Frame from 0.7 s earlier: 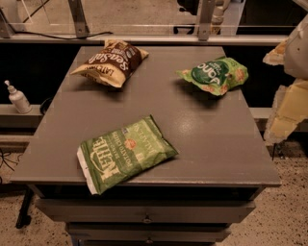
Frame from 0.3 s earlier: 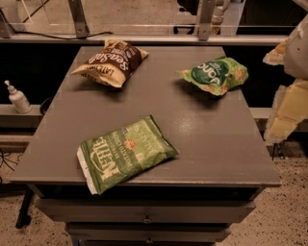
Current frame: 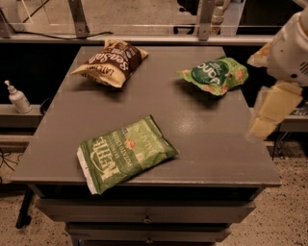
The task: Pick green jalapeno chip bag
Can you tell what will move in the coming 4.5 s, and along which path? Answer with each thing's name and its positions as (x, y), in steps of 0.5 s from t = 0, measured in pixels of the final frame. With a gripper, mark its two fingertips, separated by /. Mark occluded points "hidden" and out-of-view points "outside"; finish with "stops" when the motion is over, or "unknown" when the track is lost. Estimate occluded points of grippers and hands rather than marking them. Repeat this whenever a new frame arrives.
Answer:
green Kettle jalapeno chip bag: (124, 154) (124, 154) (124, 154) (124, 154) (124, 154) (124, 154) (125, 153) (130, 151) (139, 147) (160, 127)
robot gripper with yellow fingers: (252, 139)/(249, 62) (201, 131)/(204, 55) (158, 133)/(166, 56) (126, 145)/(140, 68) (112, 168)/(127, 95) (116, 178)/(133, 112) (122, 174)/(138, 121) (130, 164)/(142, 126) (138, 151)/(143, 129) (158, 125)/(159, 113)

